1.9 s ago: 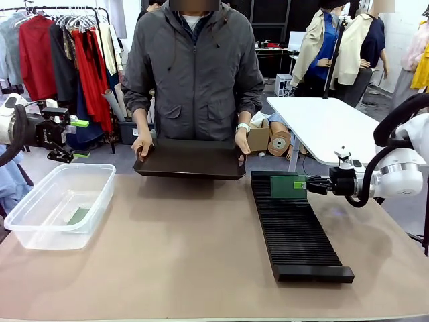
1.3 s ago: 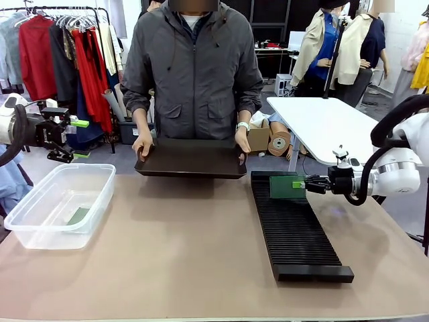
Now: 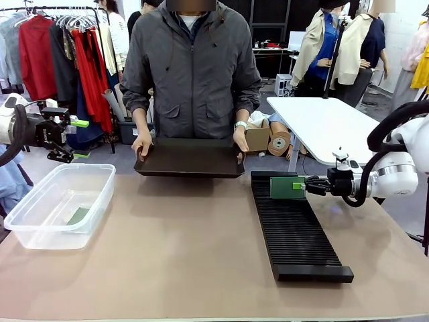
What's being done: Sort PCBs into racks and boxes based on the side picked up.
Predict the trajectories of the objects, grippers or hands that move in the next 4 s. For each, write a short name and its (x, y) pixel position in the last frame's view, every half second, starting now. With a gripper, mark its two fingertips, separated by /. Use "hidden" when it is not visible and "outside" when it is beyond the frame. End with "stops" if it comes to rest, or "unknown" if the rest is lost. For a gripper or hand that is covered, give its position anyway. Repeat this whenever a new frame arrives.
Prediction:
robot's right gripper: (292, 186)/(292, 186) (290, 186)/(291, 186) (291, 186)/(291, 186) (291, 186)/(291, 186) (290, 186)/(290, 186) (290, 186)/(290, 186) (290, 187)/(290, 187) (291, 188)/(291, 188) (290, 192)/(291, 195)

